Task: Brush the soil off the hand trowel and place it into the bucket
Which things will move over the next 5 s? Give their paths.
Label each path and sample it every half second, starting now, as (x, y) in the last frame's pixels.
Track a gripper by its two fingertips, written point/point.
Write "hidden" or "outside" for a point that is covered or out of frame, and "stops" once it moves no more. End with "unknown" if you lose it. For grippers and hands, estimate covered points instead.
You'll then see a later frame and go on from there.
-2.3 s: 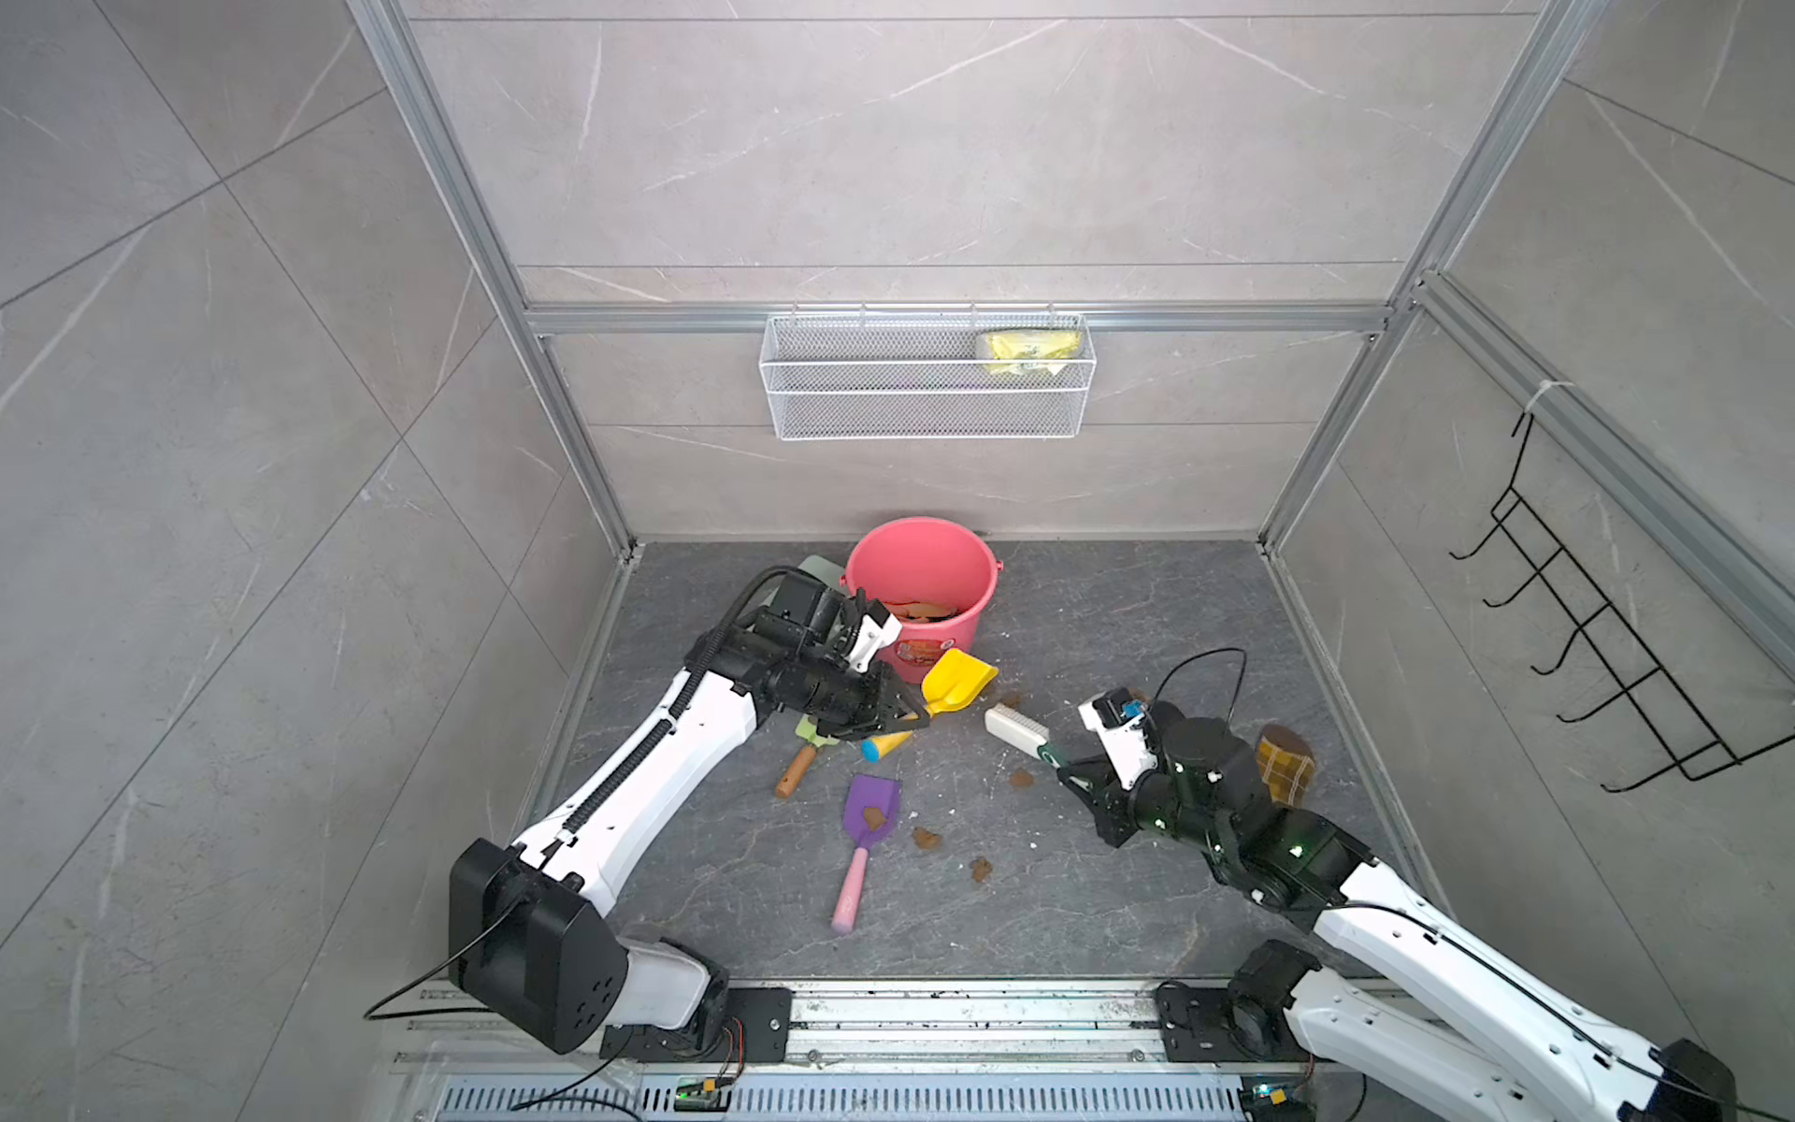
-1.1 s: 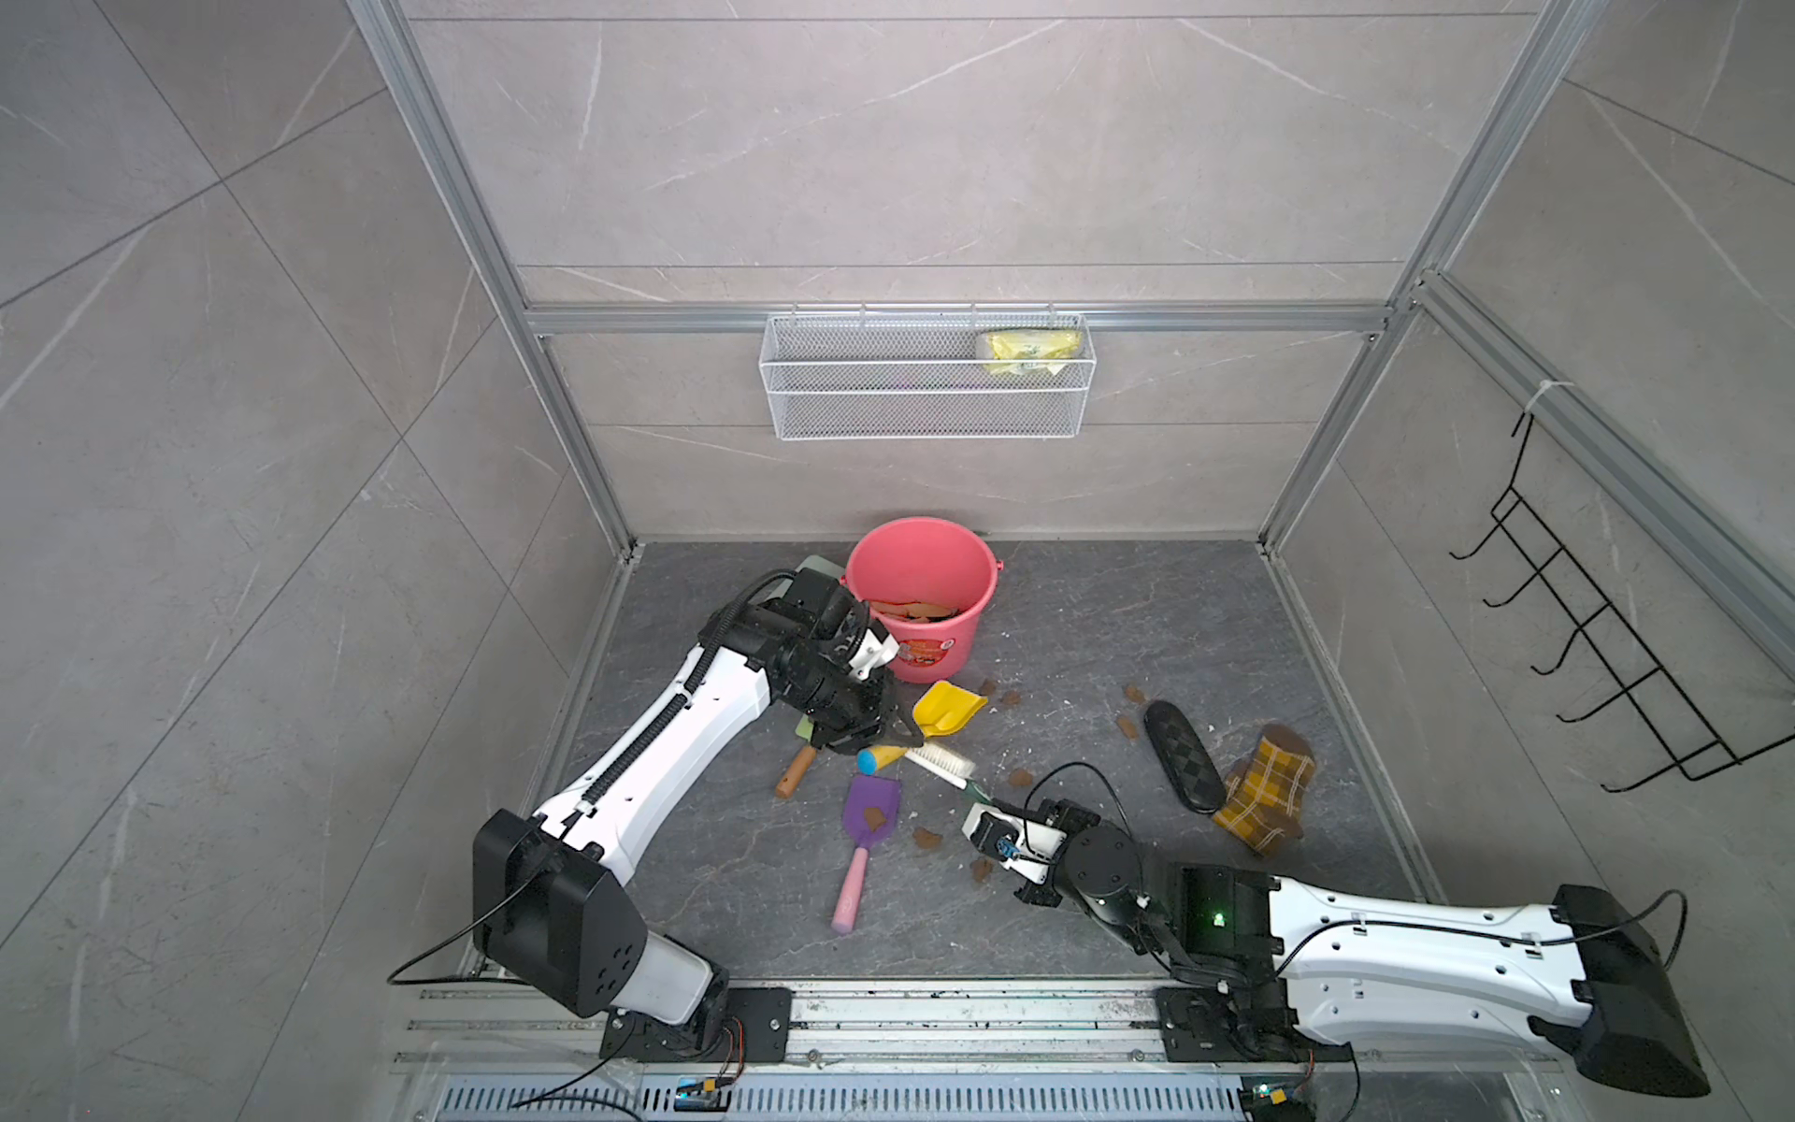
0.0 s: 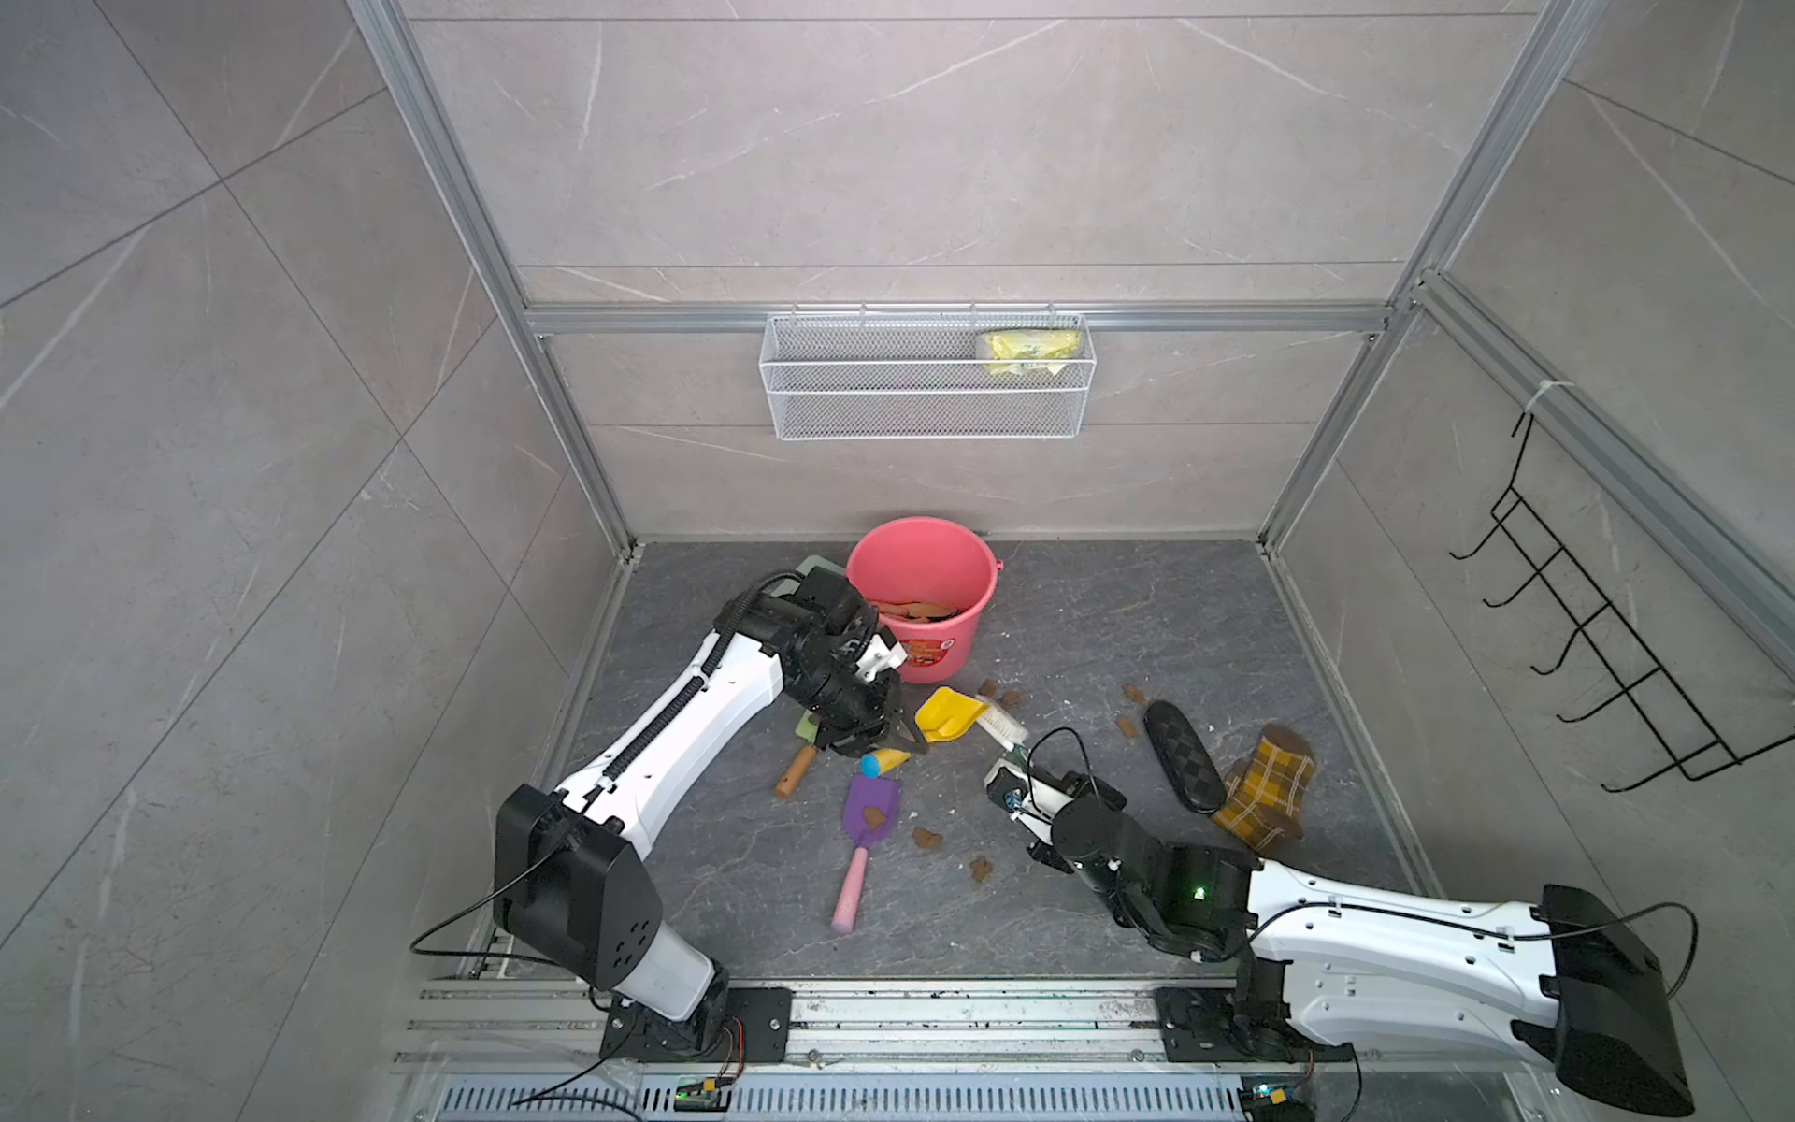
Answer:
yellow trowel: (928, 729) (935, 733) (941, 737) (949, 721) (943, 717) (937, 716) (937, 721) (942, 720) (942, 718) (933, 702) (919, 627)
white brush with green handle: (1018, 752) (1004, 766) (990, 780) (1010, 756) (994, 767) (986, 774) (988, 779) (981, 782) (995, 771) (1003, 774) (1019, 753)
robot's left gripper: (910, 756)/(924, 750) (910, 759)/(924, 754) (922, 762)/(936, 756) (931, 752)/(944, 744) (925, 743)/(938, 735) (923, 744)/(936, 737) (916, 747)/(930, 741) (925, 757)/(939, 752) (927, 749)/(941, 745) (916, 739)/(931, 735) (900, 660)/(916, 657)
robot's right gripper: (1032, 777)/(1036, 770) (1005, 795)/(1009, 787) (1000, 802)/(1004, 794) (1022, 773)/(1027, 766) (999, 826)/(1003, 818) (1006, 800)/(1011, 792) (1016, 816)/(1021, 808) (993, 813)/(998, 805) (1007, 796)/(1012, 789) (1022, 810)/(1027, 803) (1034, 780)/(1040, 774)

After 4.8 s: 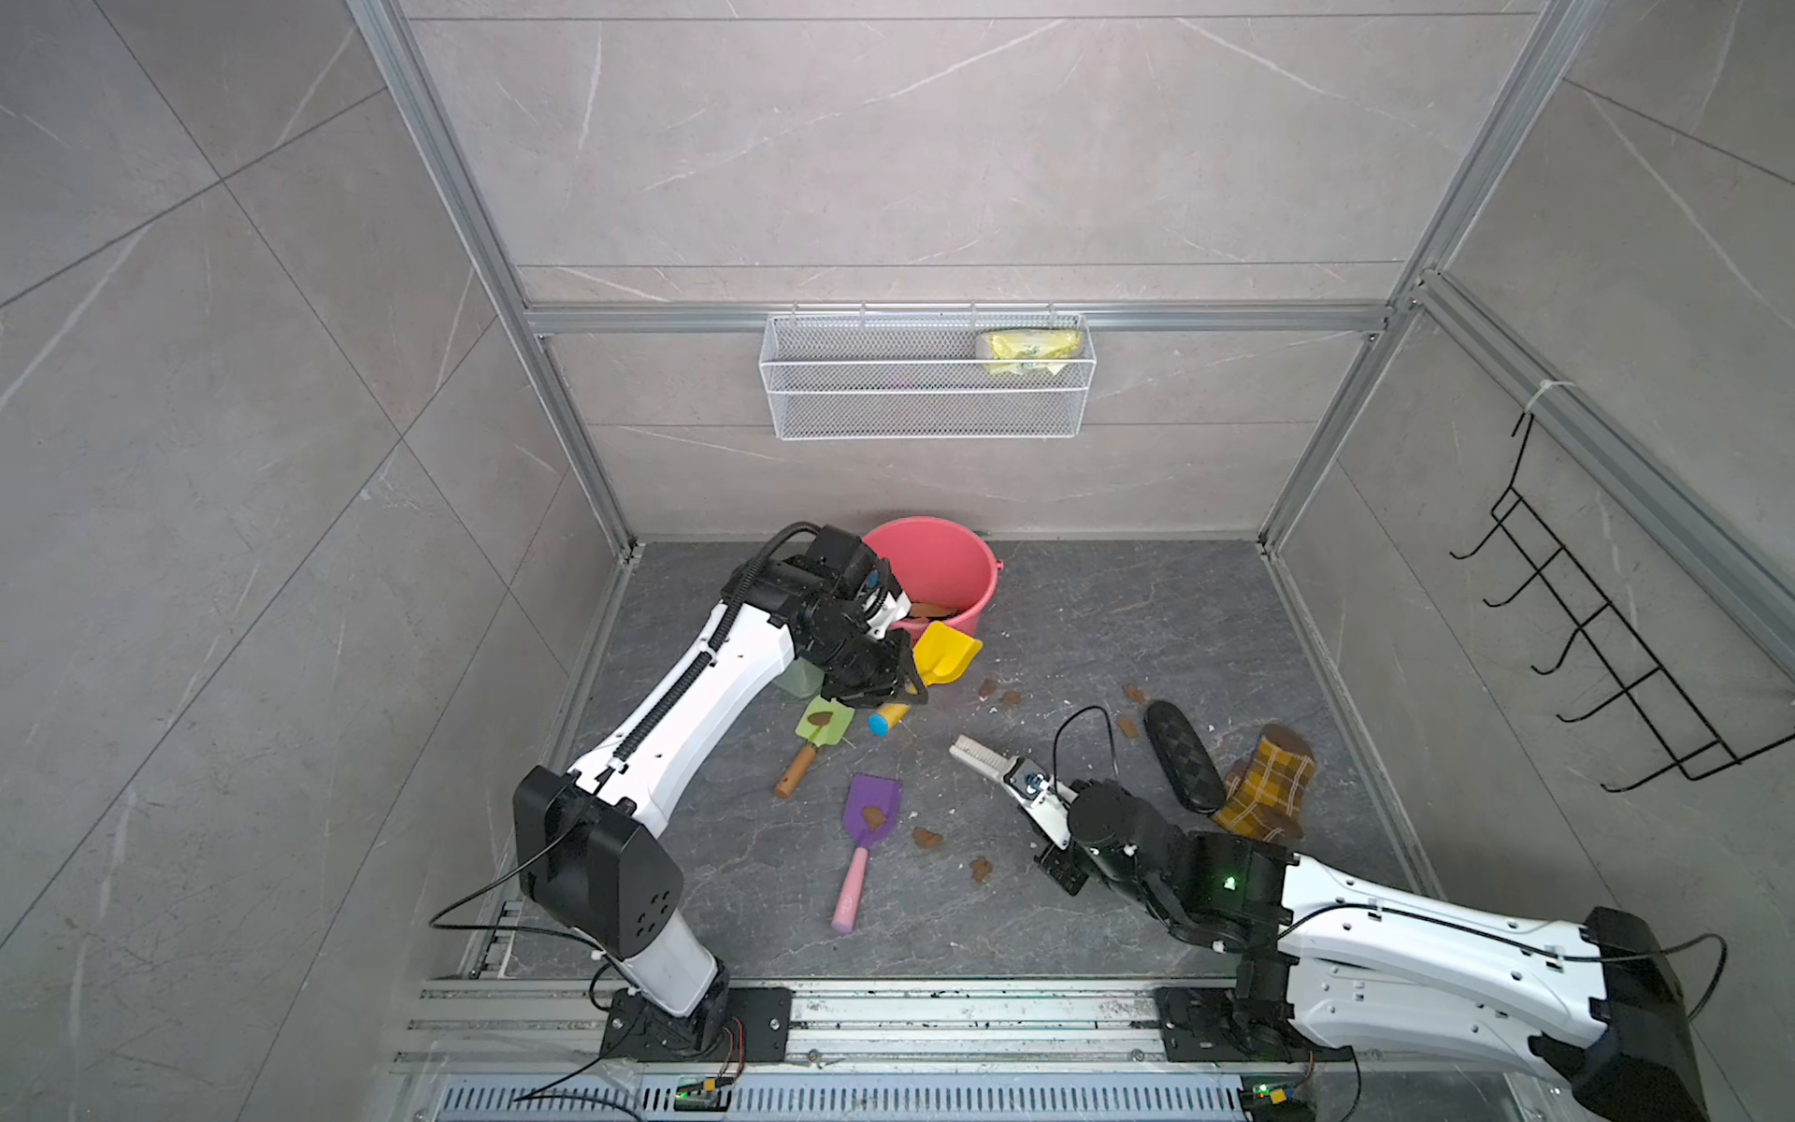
yellow trowel: (928, 673) (913, 582) (922, 569) (928, 583) (928, 609) stops
purple trowel with pink handle: (861, 844) (861, 844) (861, 844) (861, 844) (861, 844) (861, 844) (861, 844) (861, 844) (861, 845) (869, 832) (905, 760)
white brush with green handle: (1007, 774) (1034, 731) (1043, 721) (1045, 722) (1049, 724) (1052, 724) stops
robot's left gripper: (908, 702)/(923, 699) (897, 605)/(912, 601) (907, 594)/(922, 591) (916, 599)/(930, 597) (913, 596)/(933, 594) (888, 567)/(920, 565) (853, 687)/(881, 685) (828, 876)/(873, 875) (837, 902)/(871, 902) (845, 903)/(863, 904) (885, 791)/(902, 793)
robot's right gripper: (1023, 807)/(1028, 801) (1049, 757)/(1055, 752) (1055, 751)/(1062, 746) (1058, 754)/(1065, 749) (1060, 755)/(1066, 750) (1062, 752)/(1069, 747) (1071, 754)/(1078, 750) (1068, 754)/(1075, 750) (1064, 755)/(1070, 751) (1059, 760)/(1065, 756) (1092, 723)/(1097, 723)

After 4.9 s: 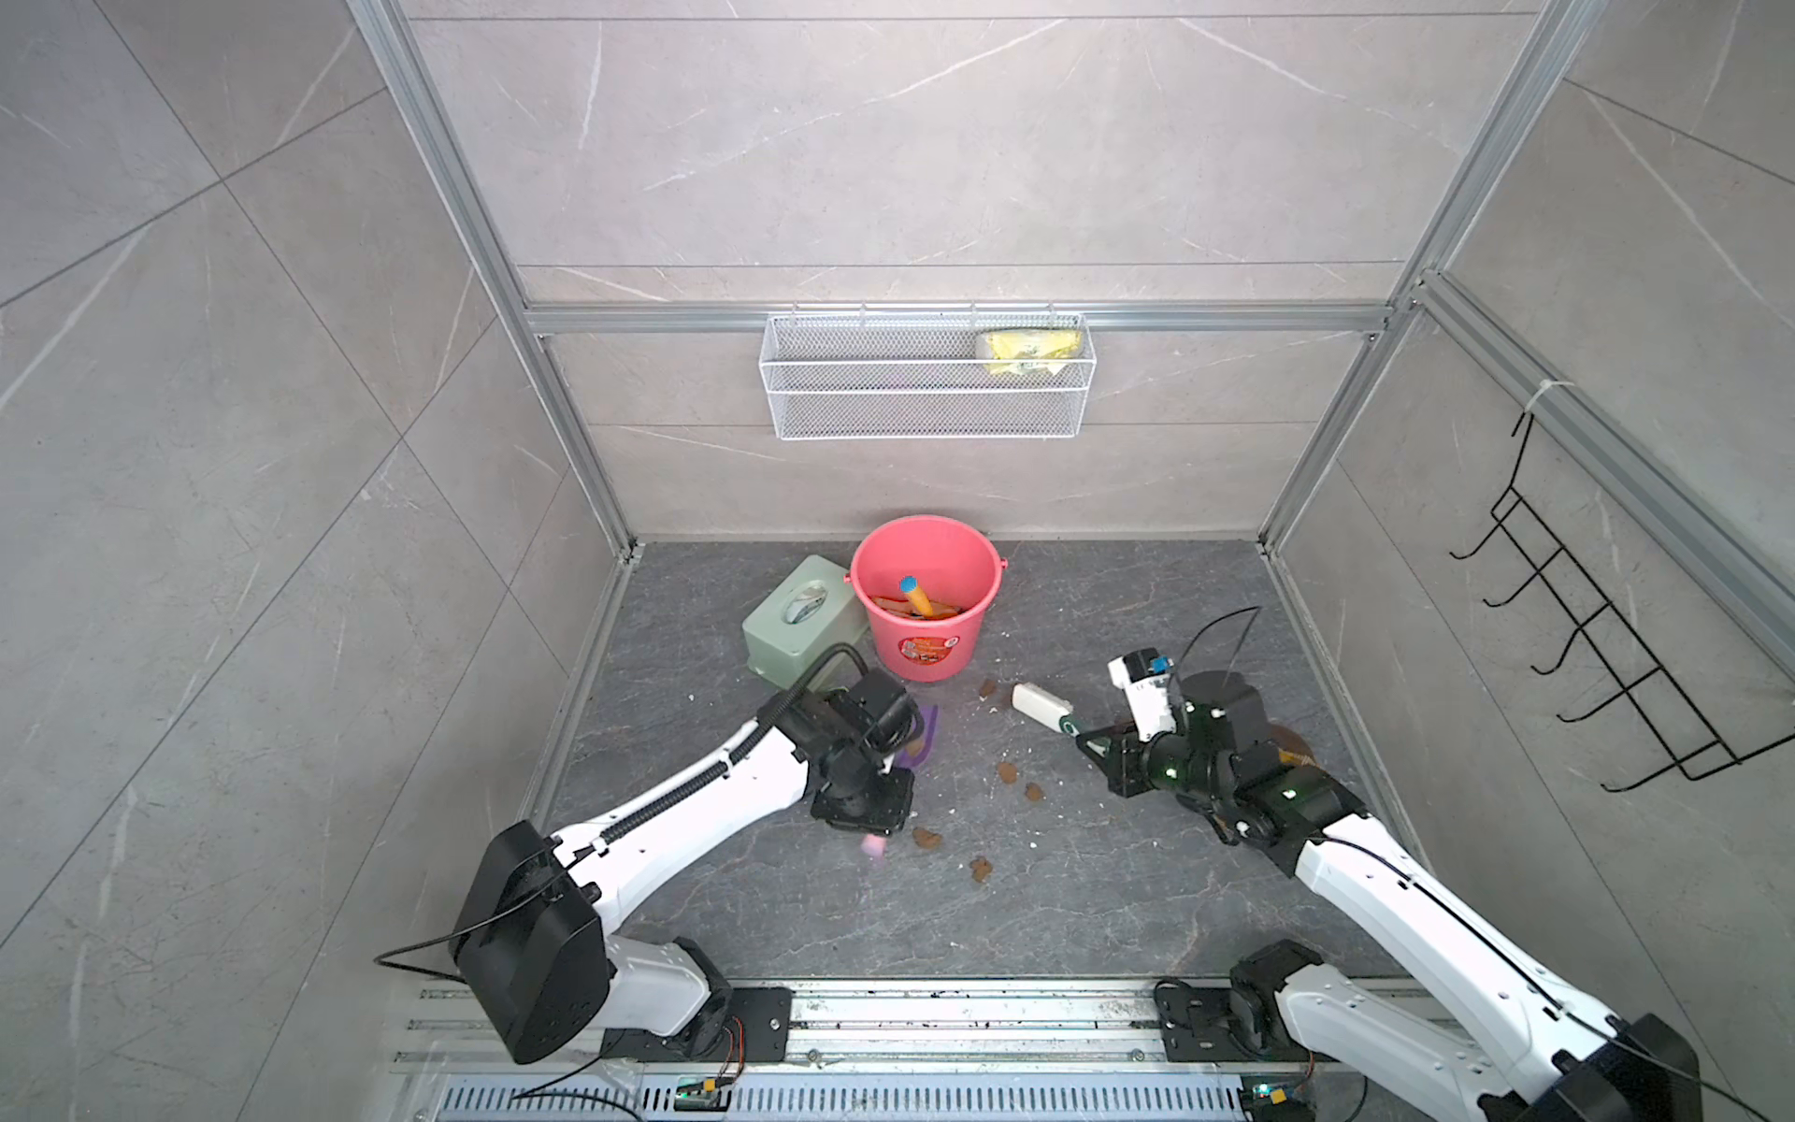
purple trowel with pink handle: (900, 771) (921, 715) (926, 735) (926, 743) (927, 742) stops
white brush with green handle: (1071, 726) (1034, 729) (1031, 732) (1041, 728) (1043, 728) (1042, 730) (1044, 729) (1059, 723) (1033, 739) (1054, 723) (1036, 733)
robot's left gripper: (880, 824)/(897, 826) (894, 748)/(910, 754) (902, 769)/(916, 779) stops
robot's right gripper: (1079, 741)/(1084, 739) (1060, 731)/(1063, 731) (1035, 747)/(1037, 749) (1062, 728)/(1064, 730) (1057, 738)/(1059, 740) (1069, 726)/(1070, 728) (1058, 738)/(1060, 741) (1082, 725)/(1084, 727) (1040, 755)/(1042, 757) (1077, 729)/(1079, 732) (1053, 745)/(1055, 747)

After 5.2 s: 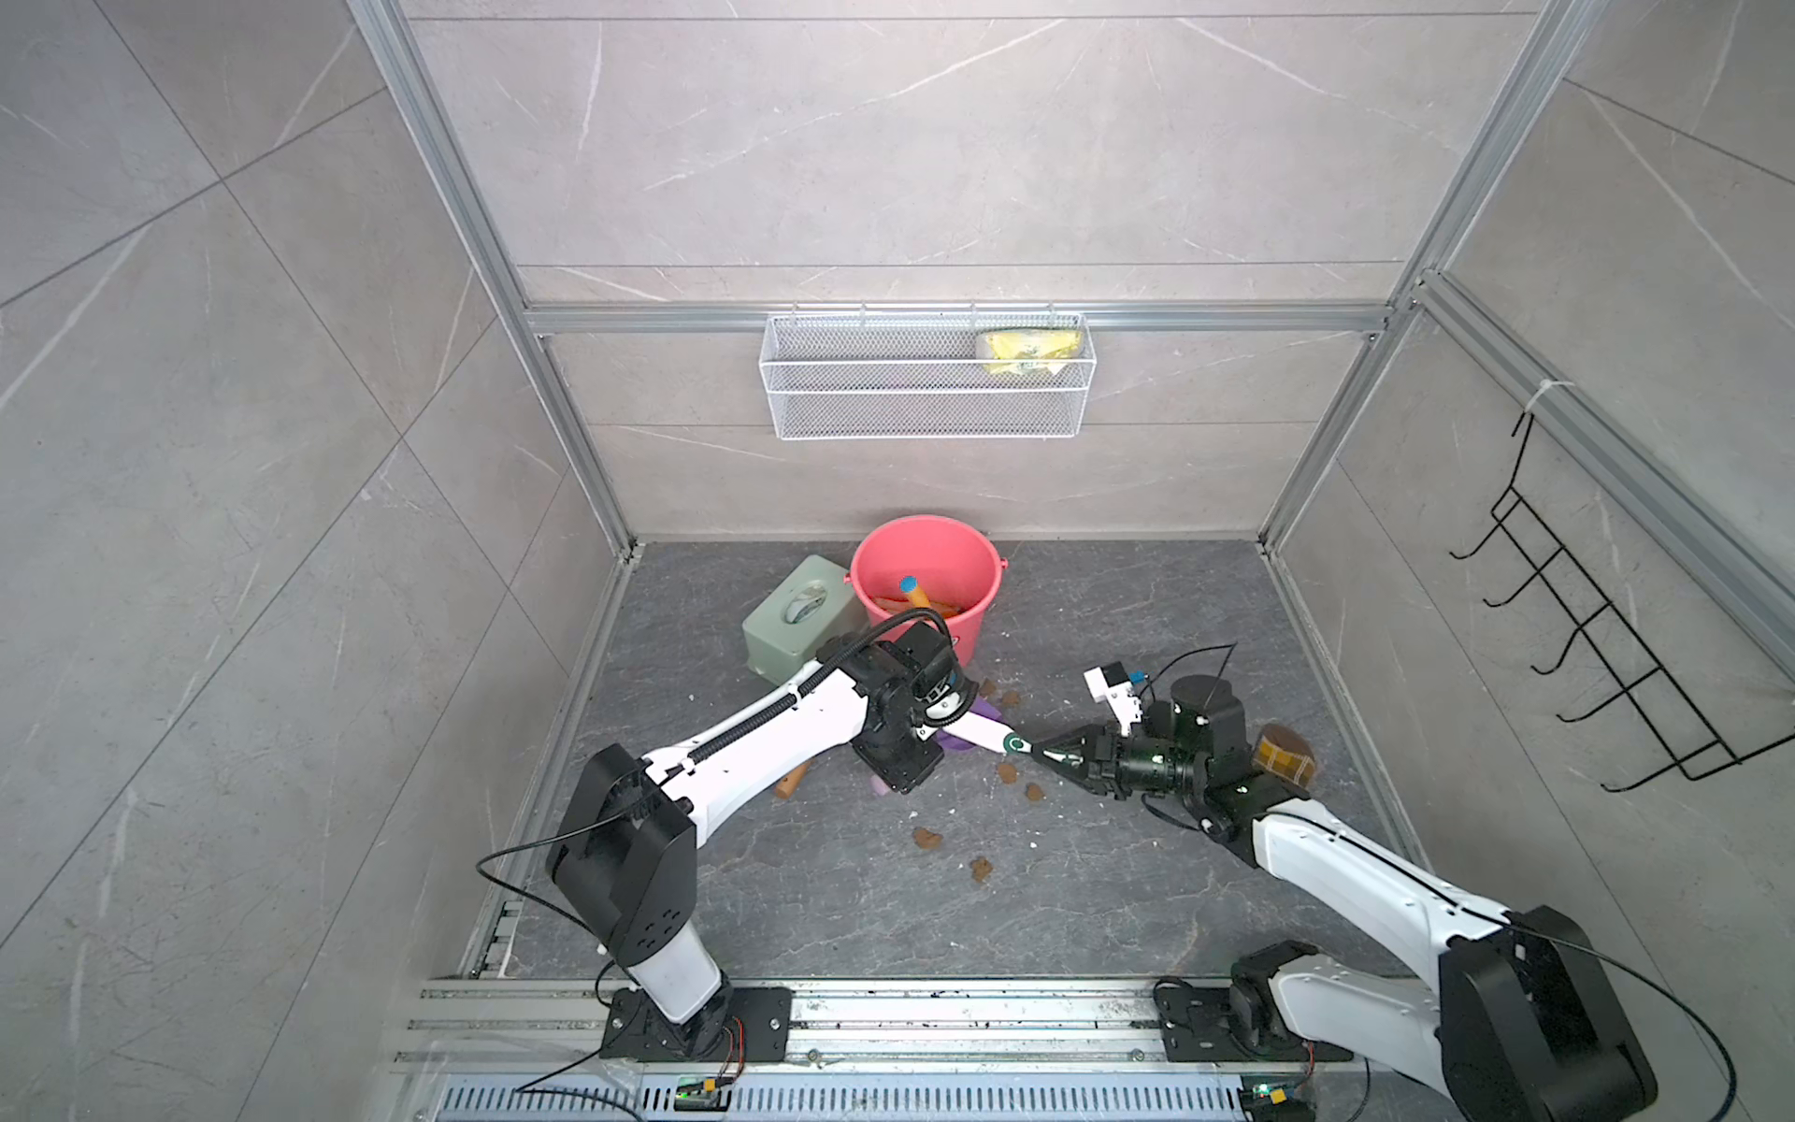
white brush with green handle: (1018, 743) (1052, 719) (1034, 729) (1032, 727) (1044, 723) (1046, 734) (1056, 737) (996, 791) stops
robot's right gripper: (1033, 752)/(1035, 755) (1068, 721)/(1070, 724) (1036, 744)/(1037, 747) (1055, 728)/(1057, 731) (1057, 735)/(1058, 738) (1063, 735)/(1066, 738) (1087, 735)/(1091, 735) (1016, 810)/(1020, 804) (990, 815)/(994, 807) (1024, 784)/(1029, 777) (1005, 816)/(1009, 809)

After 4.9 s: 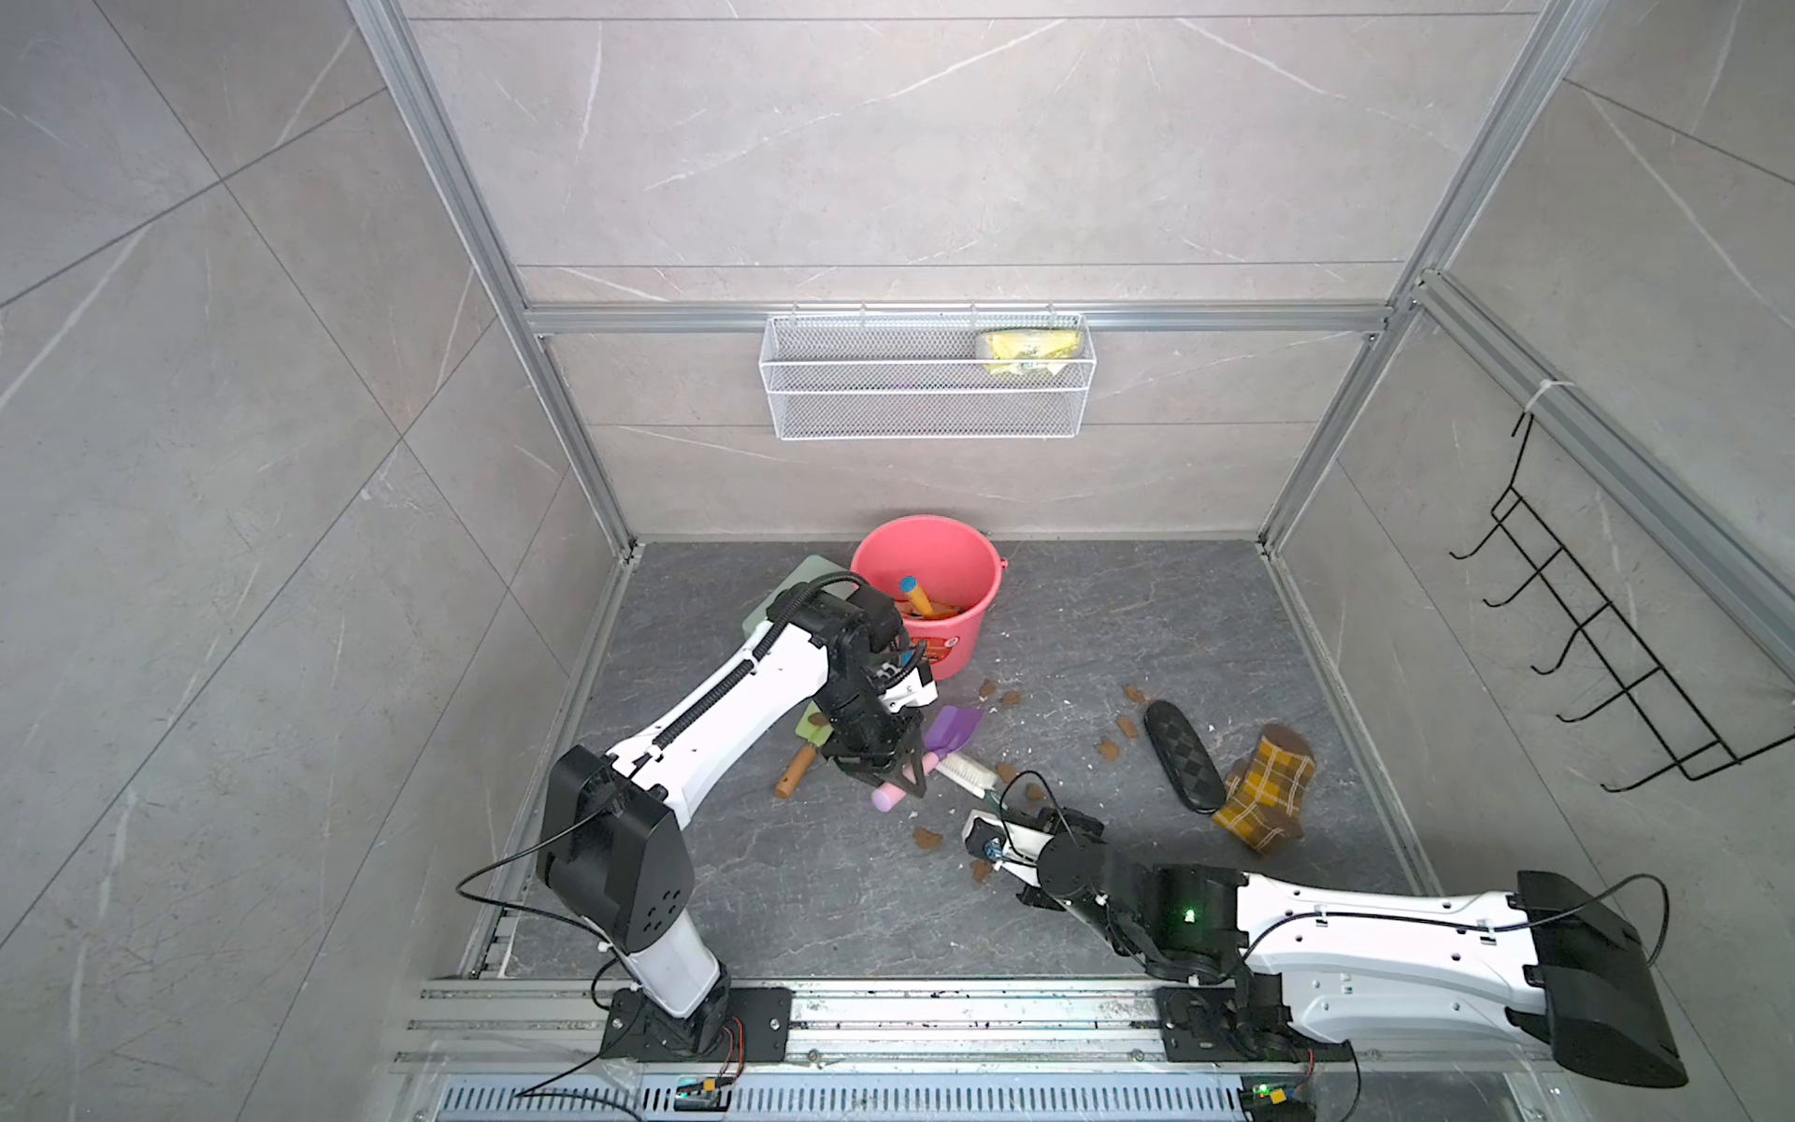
white brush with green handle: (987, 794) (999, 777) (1021, 757) (995, 783) stops
robot's right gripper: (1008, 820)/(1011, 812) (1010, 798)/(1014, 791) (1034, 786)/(1040, 780) (1011, 814)/(1015, 806) (1043, 779)/(1048, 773) (1015, 826)/(1018, 818) (1028, 797)/(1032, 789) (1014, 821)/(1018, 813) (999, 816)/(1004, 808) (1018, 809)/(1023, 801) (1018, 817)/(1022, 810)

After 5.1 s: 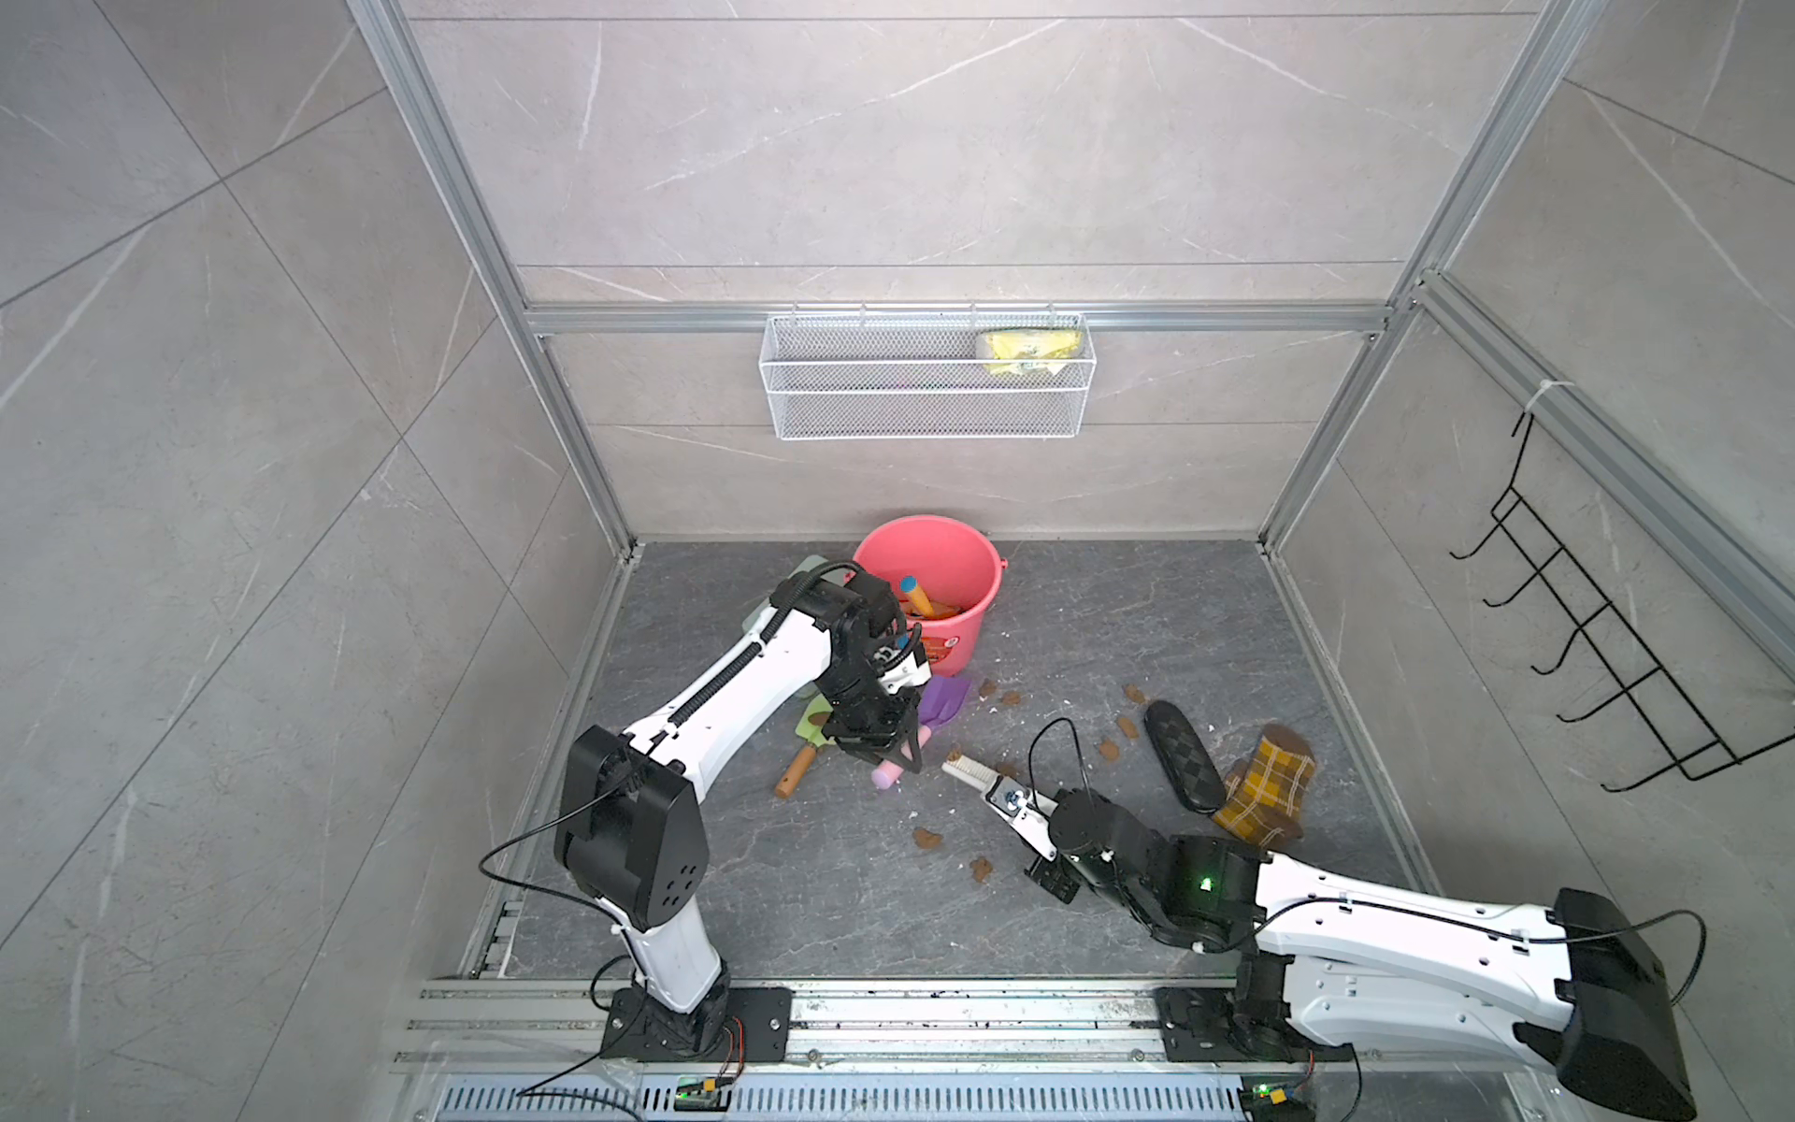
purple trowel with pink handle: (926, 721) (927, 729) (928, 741) (942, 732) (940, 752) (923, 738) (945, 746) (951, 743) (944, 749) (934, 718) (919, 627)
white brush with green handle: (996, 791) (1003, 783) (1013, 771) (1010, 783) (1018, 777) (1013, 785) (987, 791) (1001, 777) (1002, 781) (1028, 753) (1051, 732)
robot's left gripper: (902, 769)/(918, 770) (922, 789)/(937, 791) (900, 781)/(916, 785) (916, 779)/(931, 782) (908, 794)/(923, 800) (893, 779)/(910, 783) (919, 792)/(935, 793) (923, 787)/(939, 789) (916, 795)/(932, 797) (907, 797)/(923, 800) (892, 687)/(909, 692)
robot's right gripper: (1015, 819)/(1020, 811) (1020, 797)/(1025, 790) (1028, 801)/(1034, 794) (1025, 809)/(1030, 803) (1029, 799)/(1035, 794) (1030, 810)/(1035, 804) (1001, 817)/(1005, 809) (1015, 800)/(1020, 792) (1012, 809)/(1017, 801) (1054, 771)/(1059, 765) (1067, 762)/(1073, 756)

